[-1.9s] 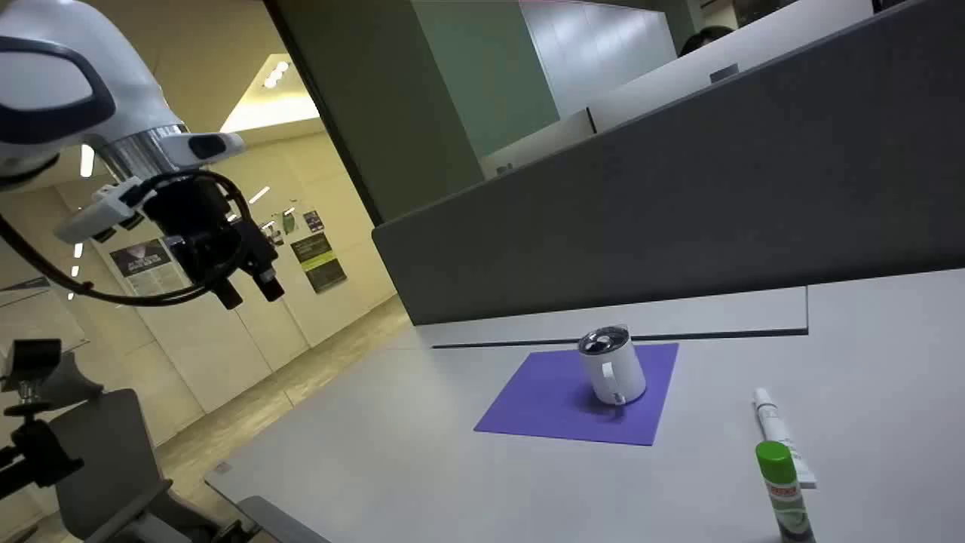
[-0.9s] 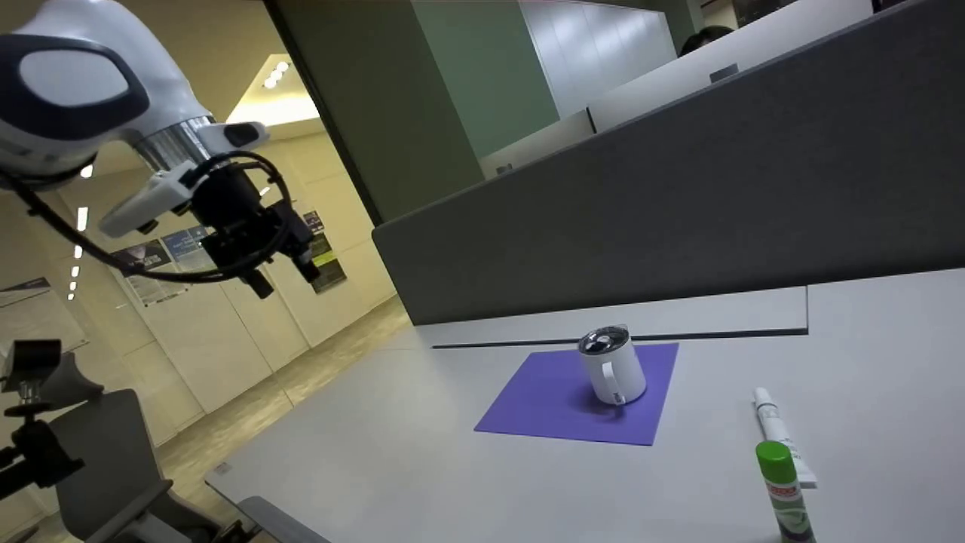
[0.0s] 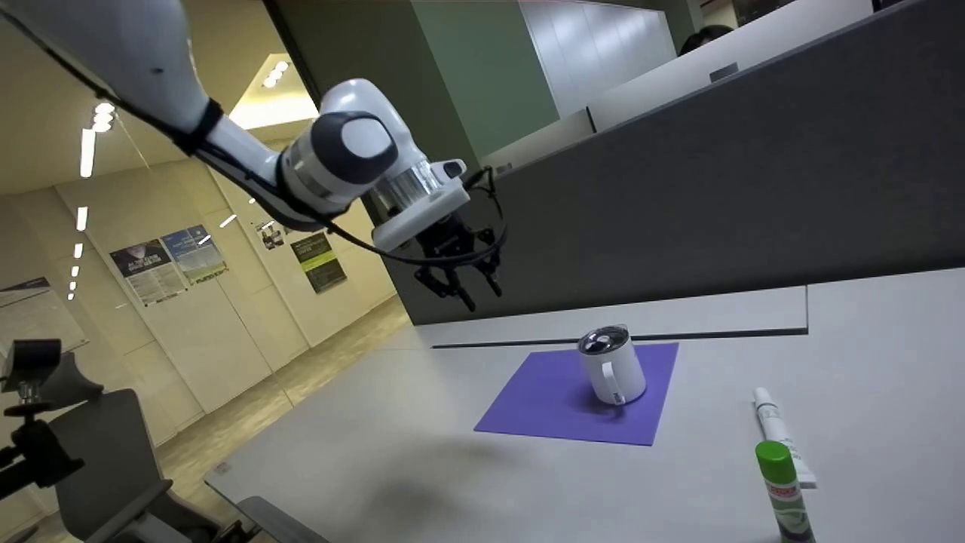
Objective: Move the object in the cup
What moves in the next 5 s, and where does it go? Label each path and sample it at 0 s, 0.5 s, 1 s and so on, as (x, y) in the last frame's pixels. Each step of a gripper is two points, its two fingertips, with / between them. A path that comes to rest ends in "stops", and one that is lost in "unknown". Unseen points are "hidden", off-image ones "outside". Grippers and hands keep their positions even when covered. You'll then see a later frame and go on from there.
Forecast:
gripper: (500, 293)/(475, 307) (542, 313)/(541, 313) (545, 312)/(545, 312) (561, 309)/(561, 309) (591, 313)/(591, 313) (603, 329)/(603, 330) (601, 338)/(600, 338) (586, 338)/(586, 338) stops

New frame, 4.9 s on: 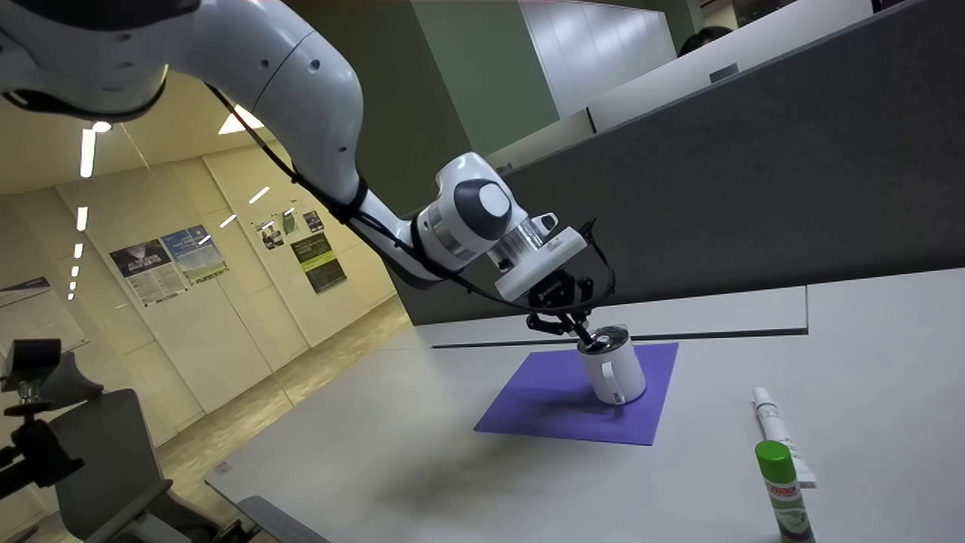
gripper: (590, 341)/(589, 341) (596, 341)/(596, 341) (598, 344)/(598, 344) (599, 344)/(599, 344) (604, 343)/(604, 343) (608, 333)/(608, 333) (592, 336)/(592, 336) (590, 345)/(590, 345) (593, 343)/(593, 343) (600, 343)/(599, 344) (604, 340)/(603, 340)

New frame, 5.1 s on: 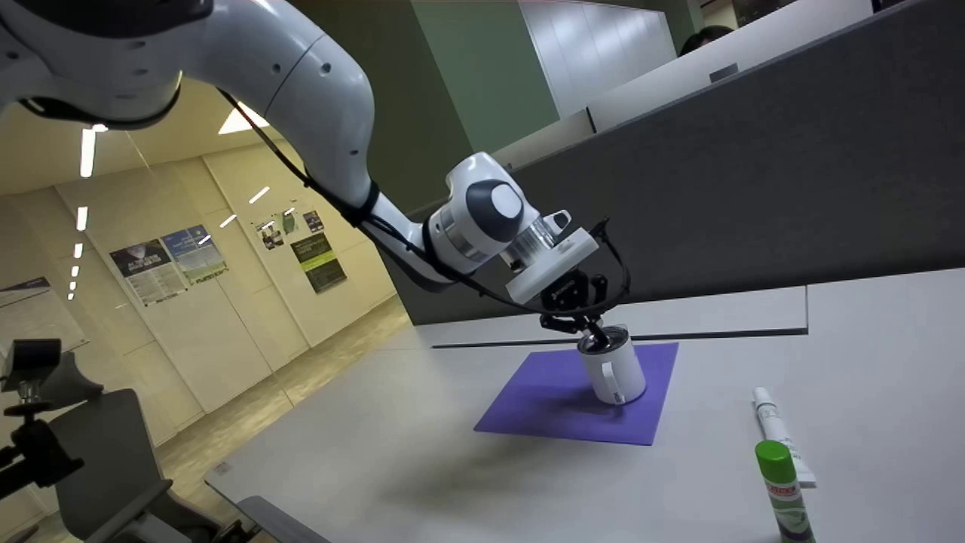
gripper: (604, 339)/(604, 339) (603, 336)/(602, 337) (598, 341)/(597, 341) (597, 339)/(597, 339) (592, 341)/(592, 341) (592, 344)/(592, 344) (604, 337)/(604, 337) (612, 333)/(612, 334) (609, 332)/(609, 332) (603, 331)/(602, 331) (579, 306)/(577, 308)

